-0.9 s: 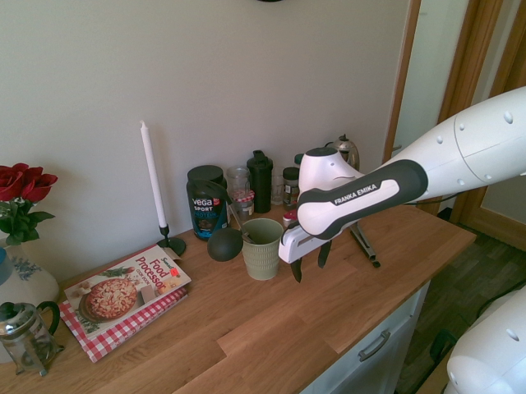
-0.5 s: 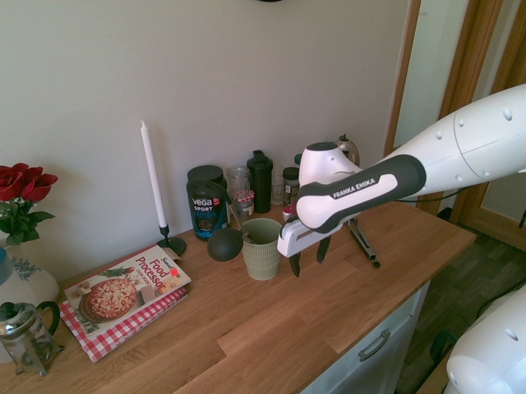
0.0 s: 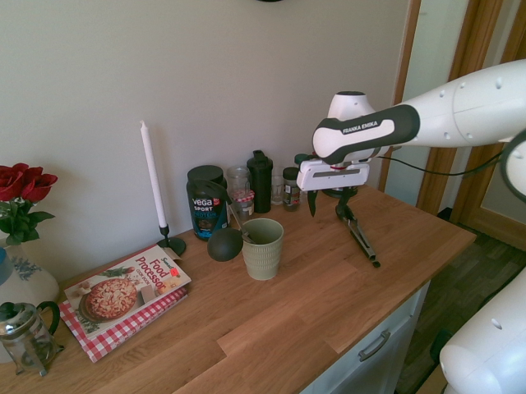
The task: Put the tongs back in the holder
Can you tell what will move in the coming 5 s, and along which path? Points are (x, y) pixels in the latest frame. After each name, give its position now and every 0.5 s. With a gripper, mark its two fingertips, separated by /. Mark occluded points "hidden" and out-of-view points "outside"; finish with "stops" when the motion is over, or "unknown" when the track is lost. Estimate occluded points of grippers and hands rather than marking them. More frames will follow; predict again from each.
metal tongs with black tips: (356, 233) (356, 233) (356, 233) (356, 233) (356, 233) (355, 233) (354, 230) (341, 203) (306, 175) (268, 179) (256, 201)
robot gripper: (313, 216)/(339, 213) (322, 217)/(347, 216) (326, 221)/(351, 221) (328, 225)/(352, 224) (332, 226)/(350, 225) (339, 229)/(347, 228) (342, 222)/(346, 222) (333, 189)/(337, 188) (297, 156)/(302, 154) (256, 158)/(262, 155) (245, 181)/(251, 178)

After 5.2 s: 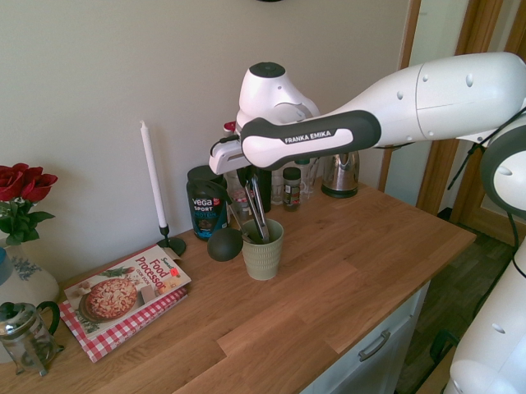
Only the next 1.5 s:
robot gripper: (245, 188)/(251, 185) (249, 191)/(256, 187) (242, 192)/(266, 181) (294, 208)/(318, 191)

